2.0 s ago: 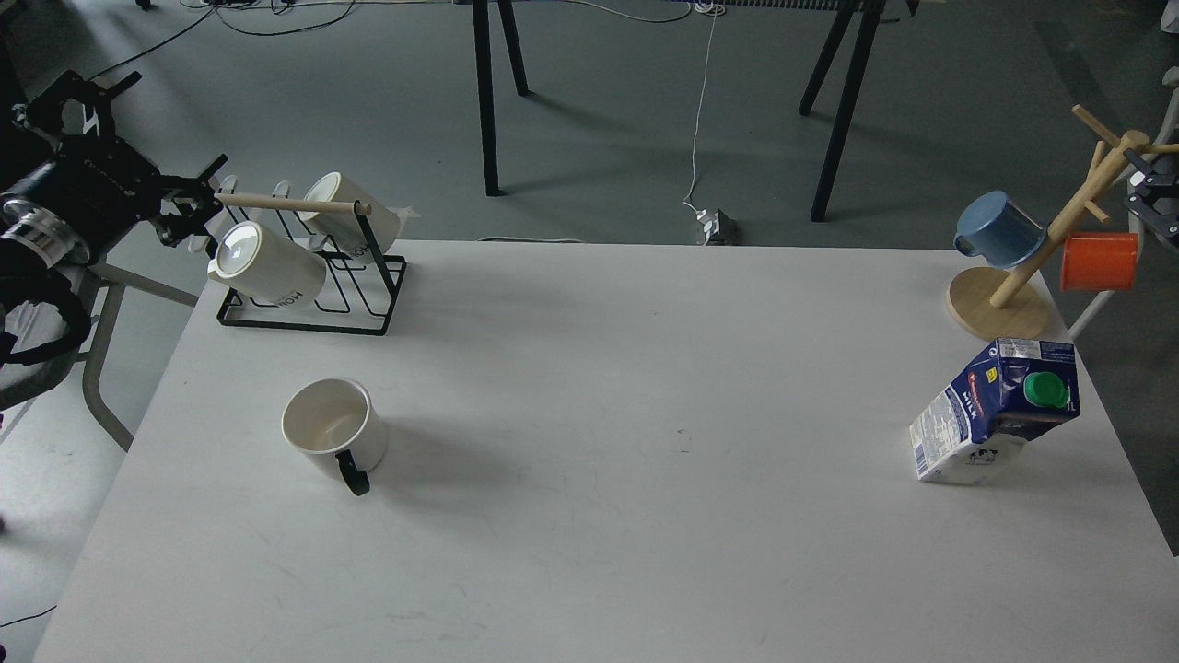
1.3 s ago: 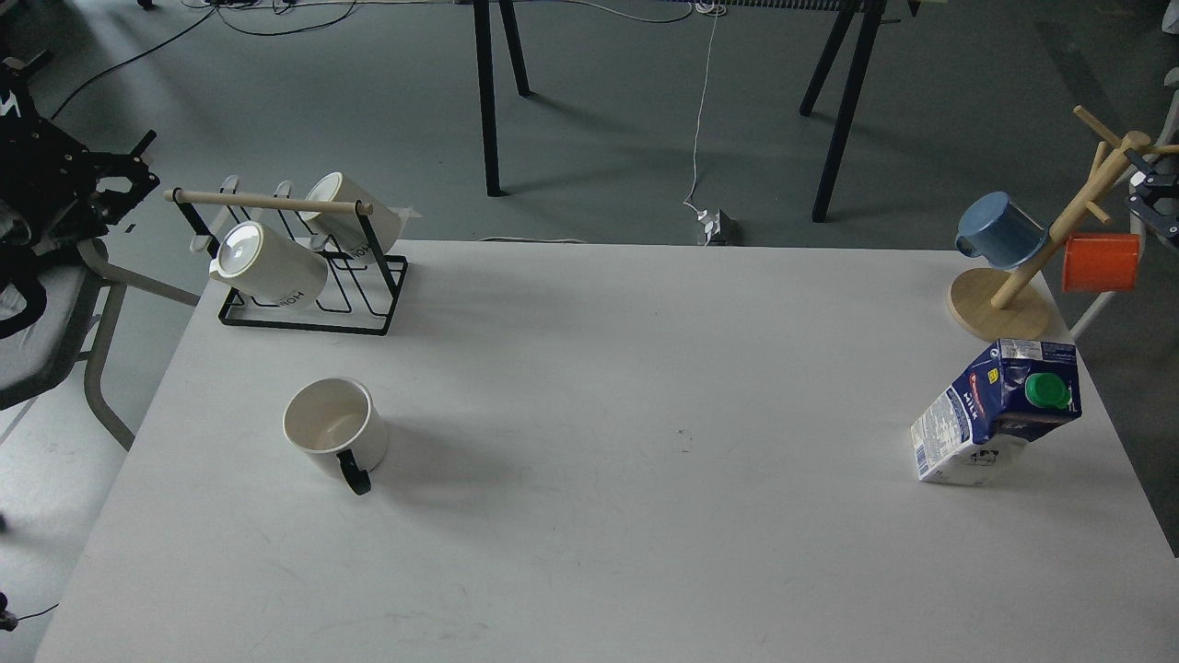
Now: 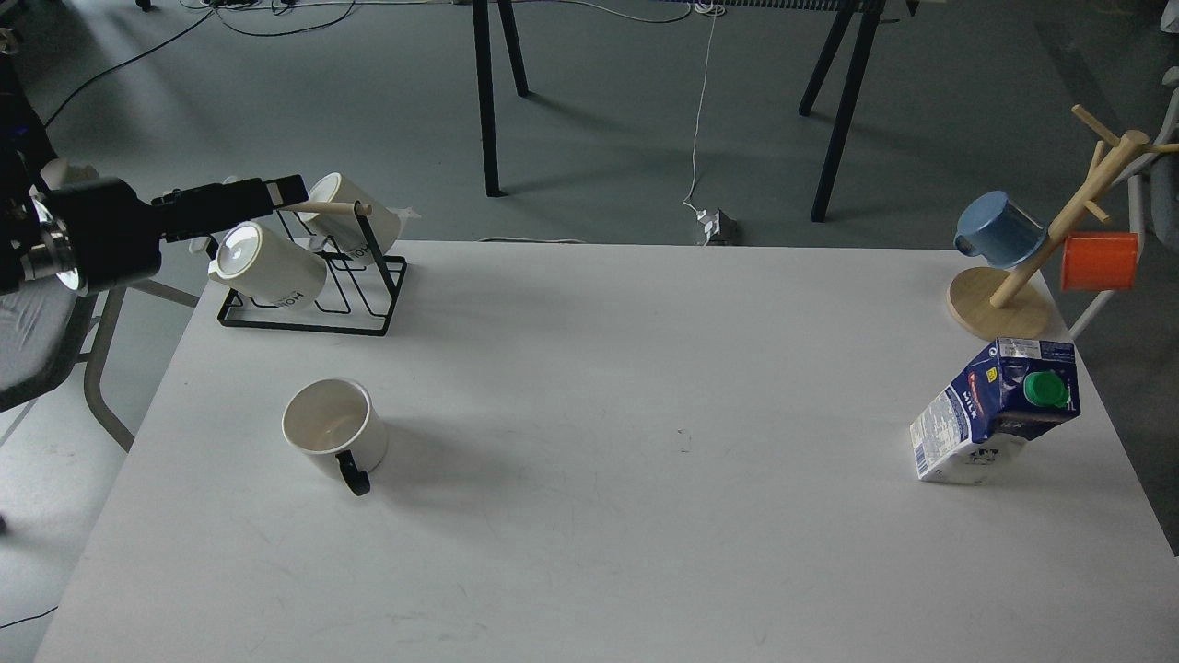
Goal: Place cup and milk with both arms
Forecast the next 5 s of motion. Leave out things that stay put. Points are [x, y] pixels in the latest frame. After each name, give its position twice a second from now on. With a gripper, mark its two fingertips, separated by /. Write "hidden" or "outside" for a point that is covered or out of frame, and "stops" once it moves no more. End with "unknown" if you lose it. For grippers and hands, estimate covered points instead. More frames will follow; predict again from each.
white mug with black handle: [335, 431] [335, 431] [335, 431] [335, 431] [335, 431] [340, 432] [378, 417] [487, 368] [616, 354] [639, 401] [661, 449]
left gripper: [302, 186]/[295, 195] [318, 312]/[305, 319] [322, 383]/[307, 389] [333, 412]/[316, 421] [348, 420]/[327, 429] [350, 426]/[334, 434] [378, 406]/[368, 416] [476, 344]/[464, 356] [596, 321]/[583, 333] [618, 371]/[605, 382] [641, 421]/[628, 431]

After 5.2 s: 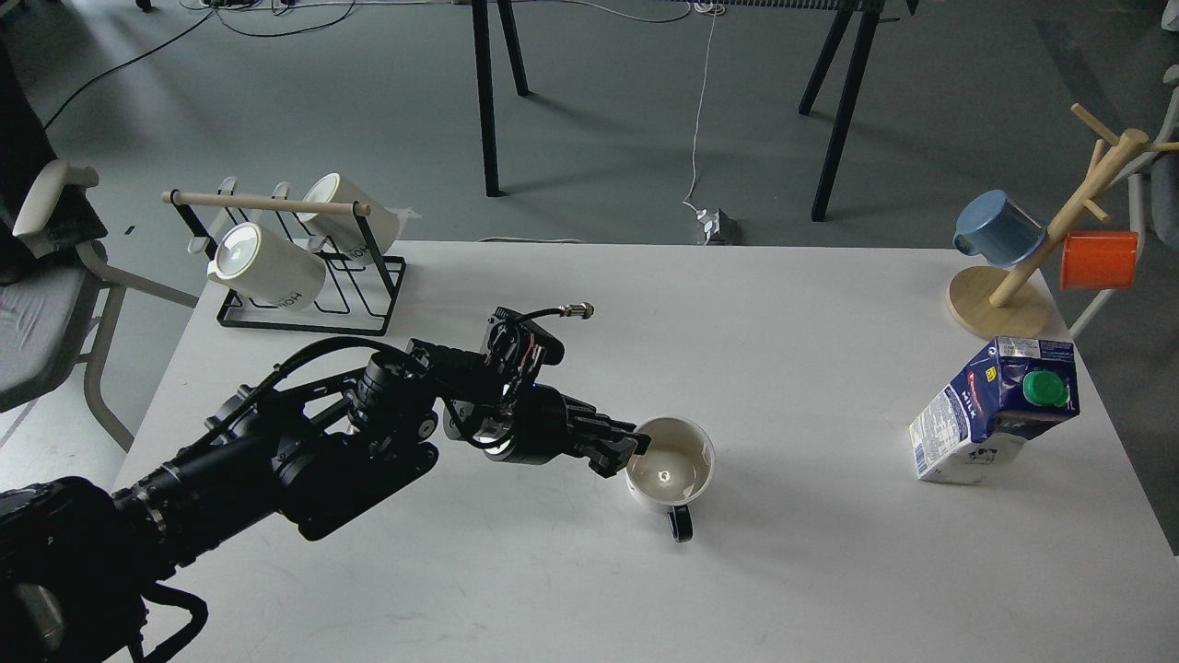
left gripper: [650, 442]/[637, 451] [600, 343]/[577, 352] [294, 57]/[305, 122] [19, 97]/[39, 150] [52, 113]/[62, 165] [90, 129]/[88, 180] [72, 150]/[102, 177] [48, 160]/[115, 171] [40, 153]/[120, 173] [39, 131]/[126, 180] [46, 117]/[139, 190]
right gripper: outside outside outside outside outside [1021, 519]/[1105, 488] [986, 478]/[1069, 452] [968, 446]/[1052, 426] [938, 443]/[1026, 430] [926, 439]/[1011, 428] [937, 428]/[1007, 424]

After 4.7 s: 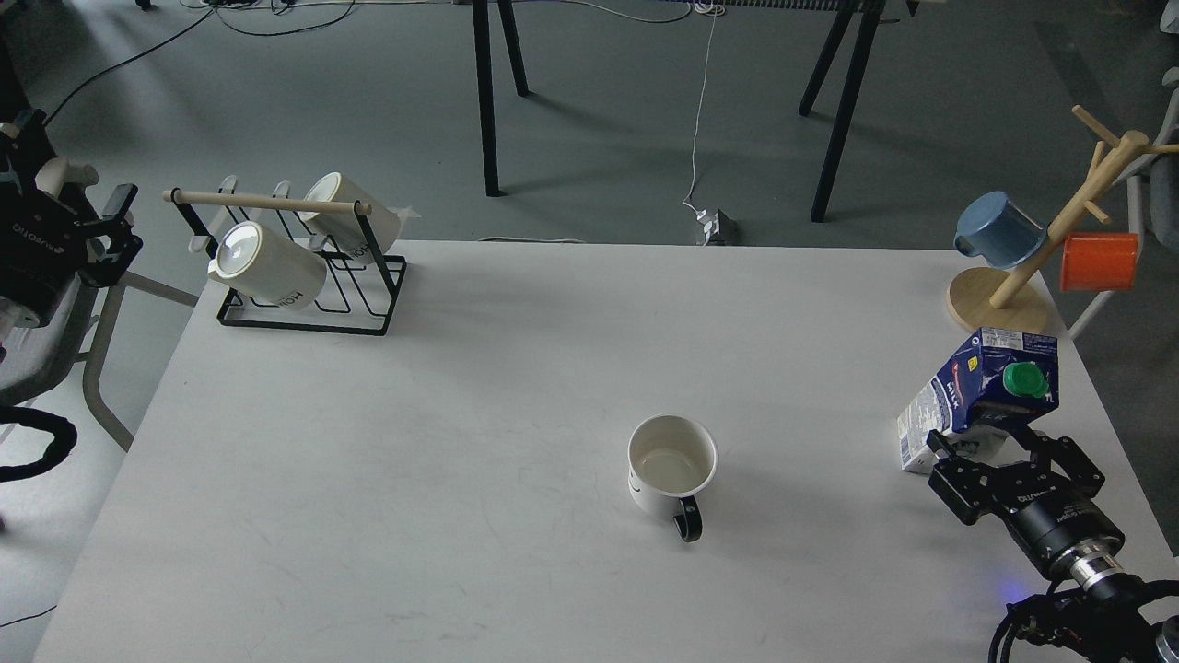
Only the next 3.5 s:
blue and white milk carton: [975, 402] [950, 392] [855, 387] [801, 425] [787, 434] [774, 443] stops
left gripper: [39, 112]/[133, 186] [50, 122]/[142, 193] [53, 129]/[144, 201] [54, 130]/[144, 201] [54, 133]/[145, 205] [55, 136]/[145, 208] [66, 142]/[152, 212] [72, 145]/[155, 215]
right gripper: [930, 435]/[1011, 424] [925, 419]/[983, 419] [846, 411]/[885, 409] [794, 456]/[837, 451] [797, 492]/[851, 466] [799, 527]/[864, 482] [1044, 456]/[1063, 408] [1151, 368]/[1150, 322]

